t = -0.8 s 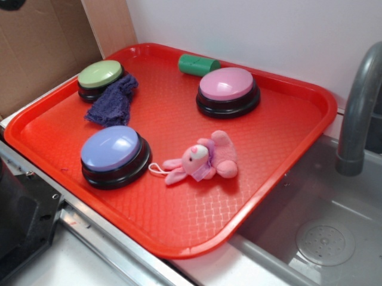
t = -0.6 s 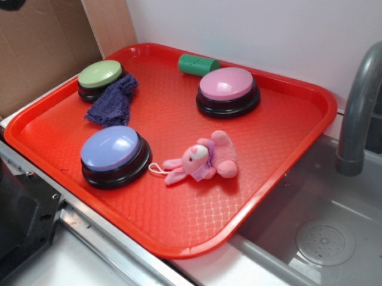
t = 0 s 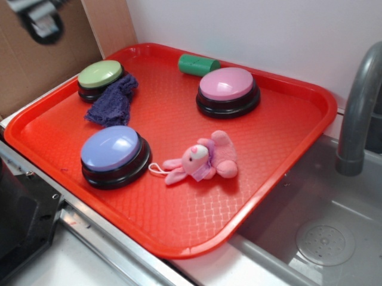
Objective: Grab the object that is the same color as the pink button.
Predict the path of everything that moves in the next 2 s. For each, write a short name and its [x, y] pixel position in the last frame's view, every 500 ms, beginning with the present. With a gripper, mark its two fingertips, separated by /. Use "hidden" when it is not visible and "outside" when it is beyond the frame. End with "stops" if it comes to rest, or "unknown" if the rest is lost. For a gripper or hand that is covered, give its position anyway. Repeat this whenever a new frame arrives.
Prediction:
pink plush bunny: [205, 160] [205, 160] [205, 160] [204, 159] [181, 116]
robot's right gripper: [41, 18]/[61, 38] [136, 72]/[152, 102] [199, 138]/[213, 169] [204, 157]/[216, 183] [186, 125]/[196, 146]

